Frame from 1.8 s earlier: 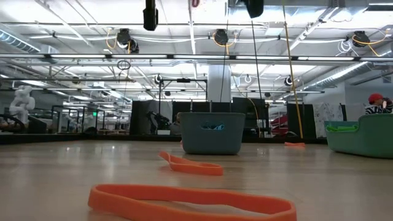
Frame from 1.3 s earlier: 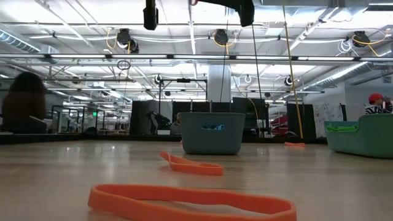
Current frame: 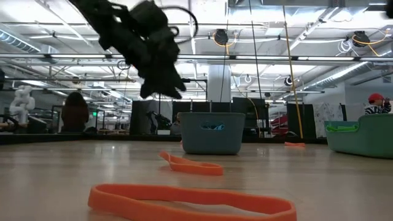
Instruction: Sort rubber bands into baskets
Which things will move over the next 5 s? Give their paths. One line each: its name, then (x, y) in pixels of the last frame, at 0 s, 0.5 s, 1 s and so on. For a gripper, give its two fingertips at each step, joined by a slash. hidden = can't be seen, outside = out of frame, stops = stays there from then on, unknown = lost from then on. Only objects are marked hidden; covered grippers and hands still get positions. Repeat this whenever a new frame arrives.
robot's left gripper: (181, 97)/(185, 88) (187, 122)/(186, 123) (184, 143)/(182, 145) (179, 147)/(177, 149) (176, 147)/(176, 147) (184, 96)/(184, 96) (180, 111)/(180, 111) (181, 144)/(179, 148) (186, 128)/(183, 131) (183, 151)/(180, 154) (179, 133)/(179, 133)

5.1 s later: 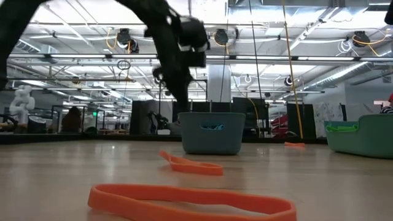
orange rubber band: hidden hidden hidden hidden hidden hidden hidden (219, 2) (232, 2) (246, 2) hidden
robot's left gripper: (185, 112)/(185, 112) (197, 108)/(198, 108) (200, 143)/(202, 144) (197, 146)/(197, 147) (200, 117)/(200, 117) (201, 38)/(201, 38) outside outside outside outside (120, 24)/(114, 11)
robot's right gripper: outside outside/(372, 21) outside/(373, 17) outside/(373, 19) outside/(373, 19) outside/(297, 9) outside outside outside outside outside

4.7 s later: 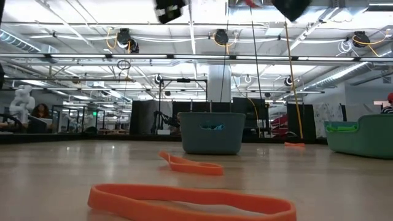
orange rubber band: (191, 165) (191, 165) (191, 165) (185, 166) (176, 167) (205, 96) hidden (246, 4) (255, 5) (267, 12) (305, 13)
robot's left gripper: (186, 3)/outside (101, 16)/(93, 0) (113, 36)/(97, 16) (183, 105)/(167, 102) (189, 165)/(175, 170) (173, 153)/(173, 153) outside outside outside outside (246, 24)/(250, 8)
robot's right gripper: outside outside outside outside outside outside outside outside outside/(255, 10) (273, 28)/(272, 35) (280, 23)/(280, 23)

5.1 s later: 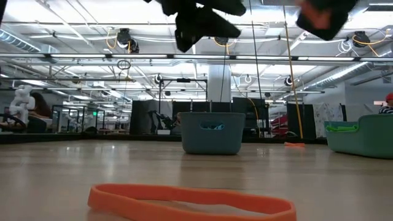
orange rubber band: (192, 204) (192, 204) (192, 204) (192, 204) (192, 204) (194, 201) (190, 201) (212, 7) hidden hidden hidden
robot's left gripper: (240, 33)/(244, 12) (227, 35)/(229, 7) (232, 54)/(231, 27) (226, 65)/(218, 31) (167, 105)/(128, 66) outside outside (232, 6)/(232, 6) outside outside outside
robot's right gripper: (295, 18)/(295, 19) outside outside outside outside outside outside outside outside outside outside

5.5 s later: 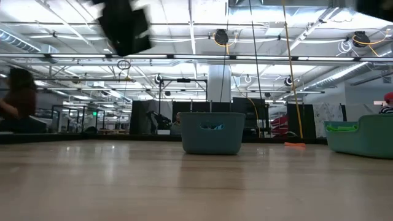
orange rubber band: hidden hidden hidden hidden hidden (99, 10) (207, 8) (215, 9) (259, 9) hidden hidden
robot's left gripper: (142, 46)/(130, 10) outside outside outside outside outside outside outside outside (115, 101)/(115, 87) (92, 119)/(91, 118)
robot's right gripper: outside outside outside outside outside outside outside/(234, 3) outside/(215, 17) outside outside outside

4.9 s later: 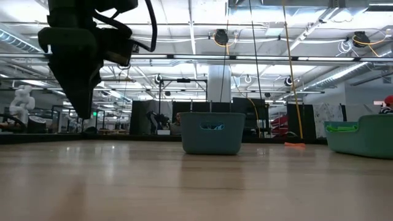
orange rubber band: (295, 144) (295, 144) (295, 144) (295, 144) (295, 144) (295, 144) (297, 143) (297, 120) (341, 78) hidden hidden
robot's left gripper: (86, 120)/(84, 119) (97, 118)/(95, 115) (84, 93)/(71, 86) (113, 69)/(110, 61) (127, 69)/(131, 59) (133, 68)/(140, 56) (132, 69)/(140, 56) (139, 47)/(144, 34) (121, 9)/outside (93, 24)/(86, 4) (91, 14)/outside
robot's right gripper: outside outside outside (320, 60)/(323, 65) (292, 116)/(297, 116) (296, 144)/(302, 142) (305, 149)/(306, 149) (300, 126)/(300, 126) (322, 77)/(322, 77) outside outside

